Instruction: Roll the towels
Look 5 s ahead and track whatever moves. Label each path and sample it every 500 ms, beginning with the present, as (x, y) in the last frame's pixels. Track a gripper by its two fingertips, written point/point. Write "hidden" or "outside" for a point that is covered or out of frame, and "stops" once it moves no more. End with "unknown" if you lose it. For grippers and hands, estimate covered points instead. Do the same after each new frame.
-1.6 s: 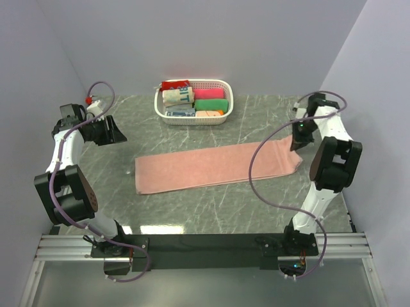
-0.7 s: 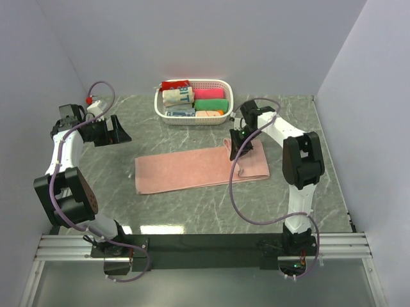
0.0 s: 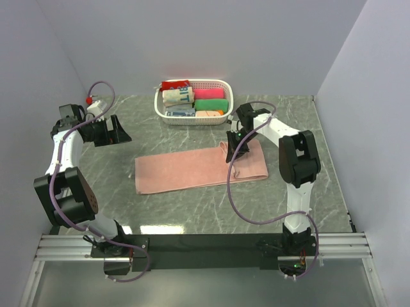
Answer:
salmon pink towel: (202, 167) (201, 167) (200, 167) (200, 167) (199, 169) (198, 173) (198, 174) (203, 177) (209, 180) stops
robot's left gripper: (115, 141)/(131, 139) (115, 141)/(131, 139) (115, 142)/(131, 139) (140, 156)/(147, 157) (156, 176)/(157, 176) (160, 141)/(163, 142) (166, 148)/(168, 148) (191, 151)/(193, 151) (202, 148)/(204, 149) (189, 138)/(191, 139) (195, 146)/(197, 147)
robot's right gripper: (227, 162)/(227, 162) (225, 165)/(225, 165) (220, 166)/(221, 166) (232, 148)/(233, 148) (250, 172)/(250, 172) (238, 191)/(238, 191) (245, 172)/(245, 172) (241, 194)/(241, 194) (235, 194)/(236, 194) (232, 189)/(233, 189) (223, 208)/(225, 209)

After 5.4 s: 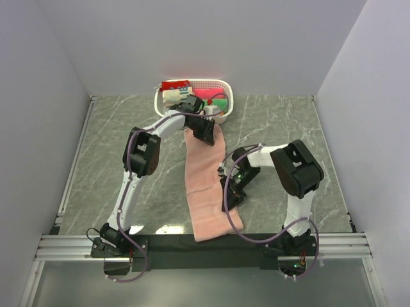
salmon pink towel: (209, 184) (206, 182) (206, 182) (206, 182) (206, 182) (206, 181) (208, 179) (208, 178) (208, 175) (208, 172) (208, 171)
robot's left gripper: (211, 144)/(213, 144) (201, 124)/(210, 129) (186, 161)/(191, 176) (203, 222)/(198, 239) (211, 228)/(209, 243) (210, 235)/(210, 235) (207, 234)/(207, 234) (209, 219)/(209, 219) (208, 207)/(208, 207) (205, 187)/(205, 187) (204, 185)/(205, 186)
robot's right gripper: (222, 211)/(224, 211) (221, 207)/(224, 207) (217, 189)/(218, 189) (220, 209)/(220, 209) (219, 193)/(219, 193) (219, 206)/(219, 206) (213, 195)/(213, 195) (211, 189)/(211, 189) (213, 184)/(213, 184) (213, 182)/(213, 182) (219, 169)/(219, 169)

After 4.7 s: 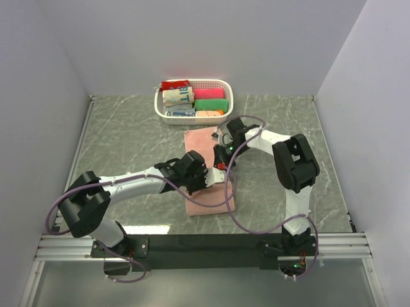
robot's left gripper: (204, 186)/(204, 186) (204, 184)/(204, 187) (198, 171)/(201, 183) (204, 198)/(204, 217) (205, 205)/(205, 209) (205, 205)/(205, 207) (204, 200)/(204, 200) (202, 199)/(203, 199) (202, 199)/(202, 199) (201, 198)/(201, 198) (198, 192)/(200, 191)
robot's right gripper: (212, 176)/(212, 176) (221, 178)/(222, 178) (218, 188)/(218, 188) (216, 189)/(217, 189) (218, 184)/(219, 184) (247, 139)/(262, 129) (248, 188)/(255, 169) (225, 206)/(223, 183) (223, 210)/(220, 195) (220, 198)/(220, 198) (221, 200)/(221, 199)

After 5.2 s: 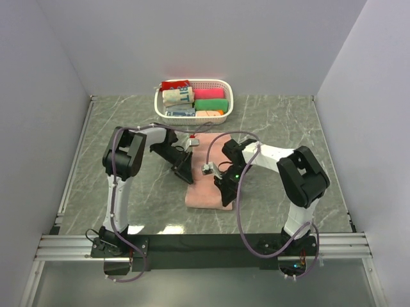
salmon pink towel: (211, 172) (213, 173) (213, 173) (213, 172) (212, 172) (209, 173) (195, 173) (190, 177) stops
robot's left gripper: (191, 183)/(193, 182) (176, 168)/(180, 177) (201, 191)/(200, 208) (206, 202)/(205, 206) (208, 205)/(208, 209) (203, 204)/(203, 207) (189, 205)/(189, 208) (185, 208)/(185, 210) (184, 208)/(184, 210) stops
robot's right gripper: (224, 205)/(223, 204) (225, 205)/(225, 204) (225, 203)/(225, 203) (227, 202)/(227, 202) (229, 184)/(232, 181) (212, 186)/(218, 180) (204, 174)/(211, 170) (237, 159)/(240, 155) (224, 202)/(224, 184) (231, 146)/(236, 142) (199, 148)/(201, 148)

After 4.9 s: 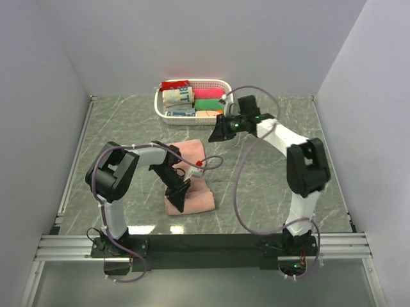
robot's left gripper: (183, 210)/(183, 211) (182, 210)/(183, 211) (182, 210)/(182, 211) (182, 210)/(182, 212) (184, 212)/(183, 214) (183, 213)/(183, 215) (183, 211)/(184, 212) (183, 210)/(184, 210) (183, 209)/(184, 210) (182, 209)/(183, 210) (173, 191)/(175, 193)
robot's right gripper: (208, 141)/(210, 140) (188, 154)/(189, 154) (183, 143)/(186, 143) (192, 153)/(194, 153) (190, 158)/(192, 158) (195, 157)/(197, 157) (215, 140)/(223, 140) (234, 167)/(238, 157) (207, 208)/(204, 190) (198, 206)/(198, 206) (193, 204)/(193, 203)

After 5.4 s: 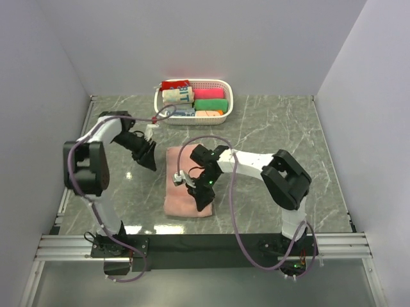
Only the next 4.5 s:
robot's left gripper: (154, 166)/(157, 170) (156, 184)/(159, 199) (184, 200)/(181, 217) (185, 207)/(185, 209) (184, 204)/(184, 205) (184, 199)/(184, 199) (183, 197)/(183, 197) (181, 196)/(181, 196) (159, 161)/(161, 164) (162, 179)/(165, 194)
robot's right gripper: (199, 210)/(198, 209) (199, 208)/(199, 208) (198, 207)/(198, 206) (198, 204)/(200, 204) (226, 157)/(230, 151) (231, 183)/(233, 168) (201, 202)/(200, 183) (193, 197)/(193, 196) (192, 200)/(192, 198) (192, 196)/(192, 195)

